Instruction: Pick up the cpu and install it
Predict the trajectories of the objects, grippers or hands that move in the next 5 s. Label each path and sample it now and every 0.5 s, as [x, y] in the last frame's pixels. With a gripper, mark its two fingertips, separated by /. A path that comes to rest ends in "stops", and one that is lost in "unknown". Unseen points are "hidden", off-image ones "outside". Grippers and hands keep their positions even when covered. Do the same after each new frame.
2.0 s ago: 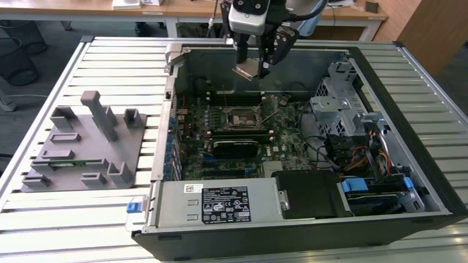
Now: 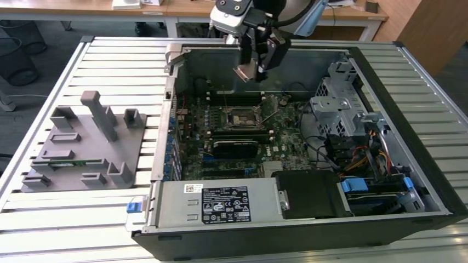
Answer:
square silver CPU: [248, 71] [248, 72] [248, 74] [248, 74] [247, 75] [247, 76] [247, 77] [246, 79] [246, 81] stops
gripper: [258, 85]/[245, 71] [257, 87]/[246, 72] [256, 88]/[247, 73] [255, 89]/[247, 74] [255, 89]/[247, 74] [255, 90]/[247, 75] [254, 92]/[247, 76] [254, 93]/[247, 77] [254, 94]/[248, 79] [253, 96]/[248, 80] [252, 99]/[248, 84]

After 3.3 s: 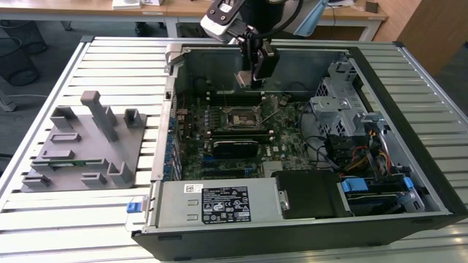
square silver CPU: [246, 78] [246, 80] [246, 82] [246, 83] [246, 85] [246, 85] [245, 86] [245, 87] stops
gripper: [254, 92]/[247, 77] [254, 93]/[247, 78] [253, 95]/[248, 79] [252, 98]/[248, 82] [252, 100]/[247, 85] [251, 100]/[247, 85] [250, 100]/[246, 85] [249, 101]/[246, 86] stops

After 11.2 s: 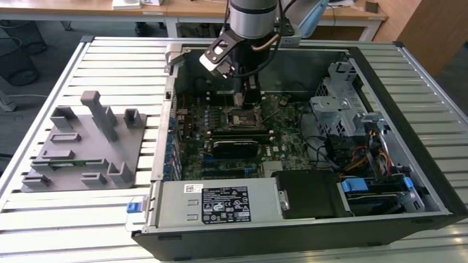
square silver CPU: [243, 99] [243, 101] [243, 103] [243, 104] [243, 106] [243, 108] [243, 109] [242, 111] [242, 113] stops
gripper: [246, 112]/[244, 98] [246, 114]/[244, 100] [246, 116]/[244, 102] [246, 118]/[243, 104] [245, 119]/[244, 105] [245, 120]/[243, 107] [245, 123]/[243, 109] [245, 124]/[243, 110] stops

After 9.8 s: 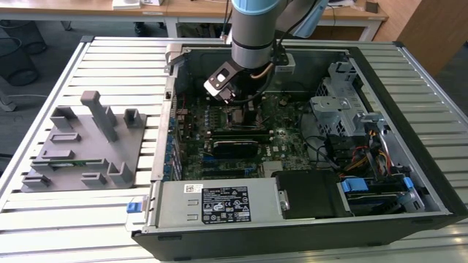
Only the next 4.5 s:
gripper: [245, 128]/[243, 115] [245, 128]/[243, 115] [245, 128]/[243, 115] [246, 129]/[243, 115] [246, 129]/[243, 114] [246, 129]/[243, 113] [246, 127]/[243, 112] [246, 126]/[244, 112] [246, 122]/[244, 115] [245, 118]/[245, 118]

